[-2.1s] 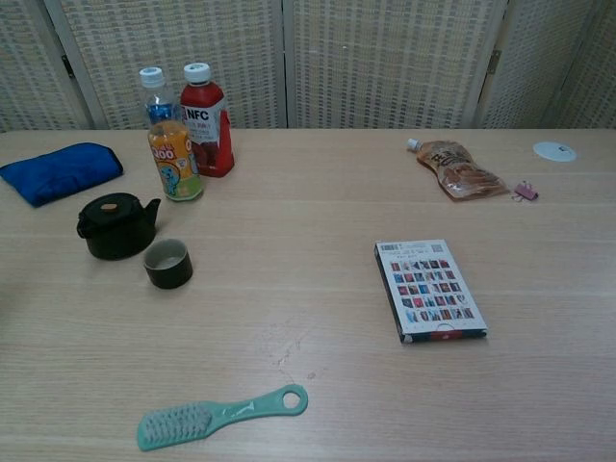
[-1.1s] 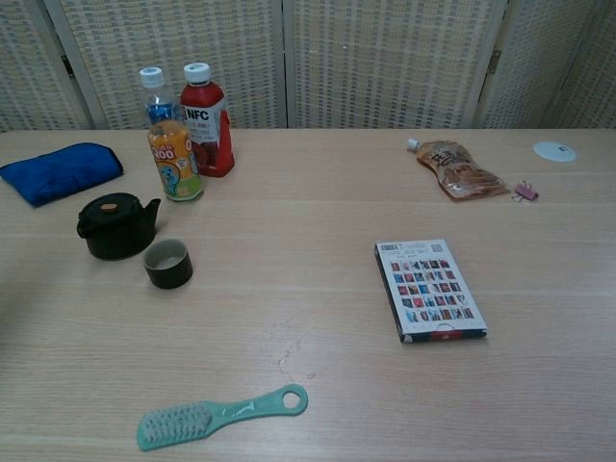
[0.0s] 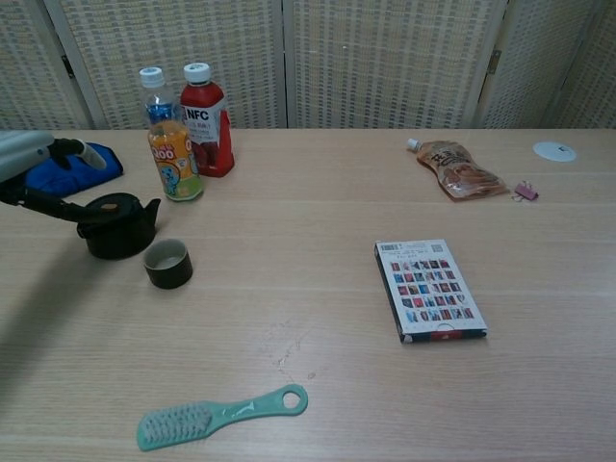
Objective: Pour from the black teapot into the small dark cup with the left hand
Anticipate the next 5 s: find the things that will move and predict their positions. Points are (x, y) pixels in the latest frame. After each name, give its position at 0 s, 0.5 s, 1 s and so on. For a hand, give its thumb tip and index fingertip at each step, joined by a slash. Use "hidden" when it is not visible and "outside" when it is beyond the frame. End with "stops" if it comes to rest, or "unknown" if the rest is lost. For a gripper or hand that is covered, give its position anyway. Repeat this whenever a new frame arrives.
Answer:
black teapot: (117, 226) (117, 226) (117, 225) (115, 222) (115, 222) (115, 222) (114, 218) (113, 210) stops
left hand: (112, 214)/(104, 167) (114, 229)/(111, 175) (96, 235)/(96, 180) (60, 233)/(73, 173) (53, 236)/(74, 174) (91, 229)/(112, 167) (92, 227)/(112, 167) (70, 219)/(88, 161) (72, 229)/(98, 170) (82, 248)/(118, 188) (73, 253)/(108, 198)

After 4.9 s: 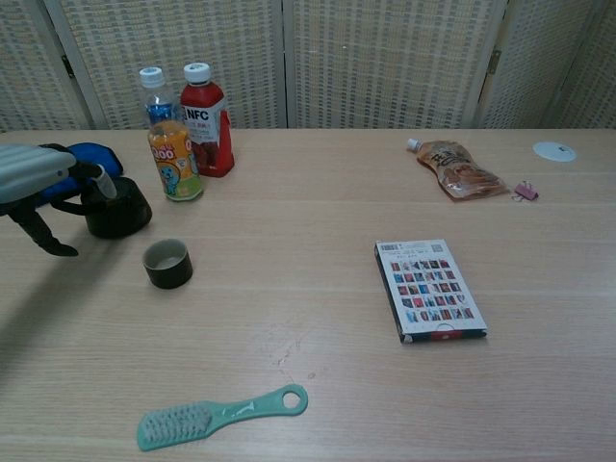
black teapot: (113, 208) (113, 208) (113, 209) (111, 210) (107, 214) (99, 220) (92, 220) (79, 222) (61, 234) (48, 222) (48, 211)
left hand: (77, 253)/(113, 196) (59, 252)/(89, 202) (61, 260)/(89, 217) (64, 268)/(85, 230) (65, 276)/(74, 243) (72, 273)/(61, 246) (99, 240)/(68, 232) (97, 207)/(53, 212) (92, 172)/(28, 196) (80, 163)/(19, 177) (72, 151)/(13, 163)

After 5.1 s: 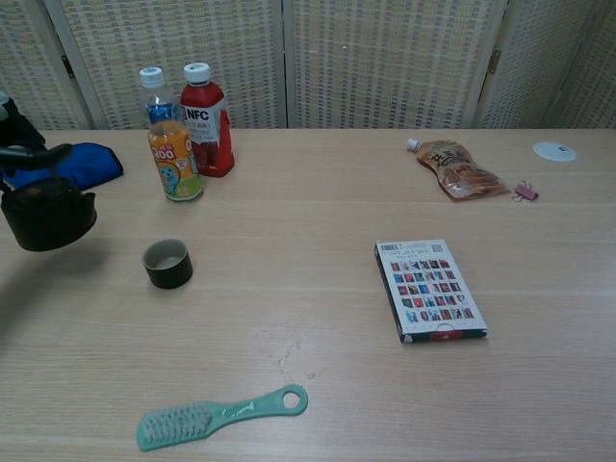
black teapot: (48, 209) (66, 212) (86, 221) (102, 226) (105, 225) (95, 221) (90, 215) (93, 210) (97, 209) (104, 212) (102, 210)
left hand: (70, 148)/(12, 160) (91, 157)/(28, 161) (116, 169)/(51, 167) (138, 178)/(71, 174) (147, 182)/(80, 176) (141, 181)/(78, 175) (140, 177)/(79, 172) (145, 177)/(86, 173) (150, 184)/(92, 180) (155, 191)/(99, 187) (155, 192)/(99, 187)

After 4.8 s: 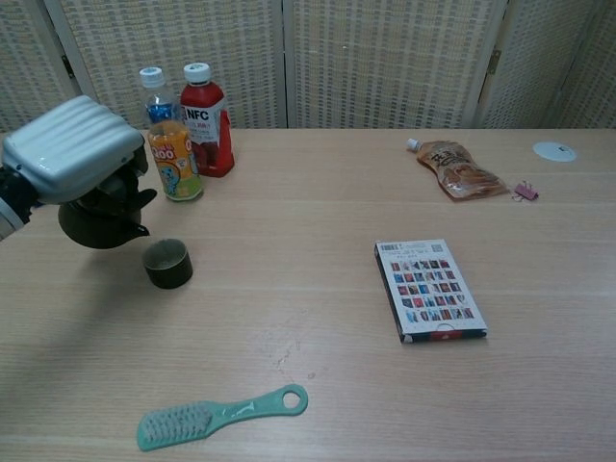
black teapot: (103, 212) (101, 208) (101, 207) (101, 206) (100, 207) (104, 210) (119, 213) (115, 199) (88, 207) (77, 220) (76, 236)
left hand: (155, 193)/(99, 188) (154, 191)/(98, 186) (155, 191)/(99, 186) (155, 192)/(99, 187) (154, 193)/(98, 188) (156, 193)/(100, 188) (161, 178)/(100, 170) (136, 131)/(75, 139) (92, 99)/(39, 152) (92, 131)/(31, 172) (103, 166)/(37, 194)

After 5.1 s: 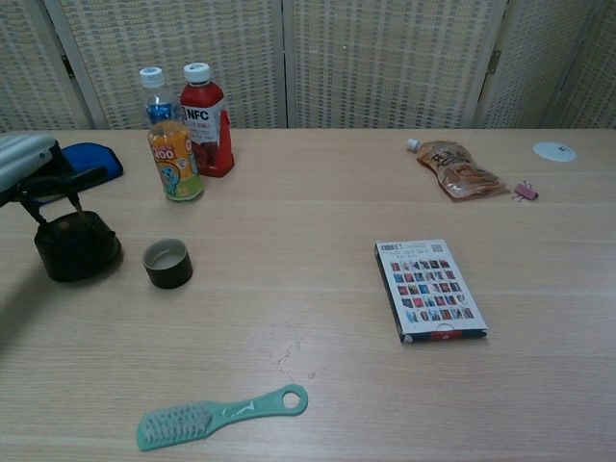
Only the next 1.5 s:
left hand: (105, 171)/(38, 197) (112, 182)/(60, 212) (107, 171)/(84, 207) (91, 158)/(88, 165)

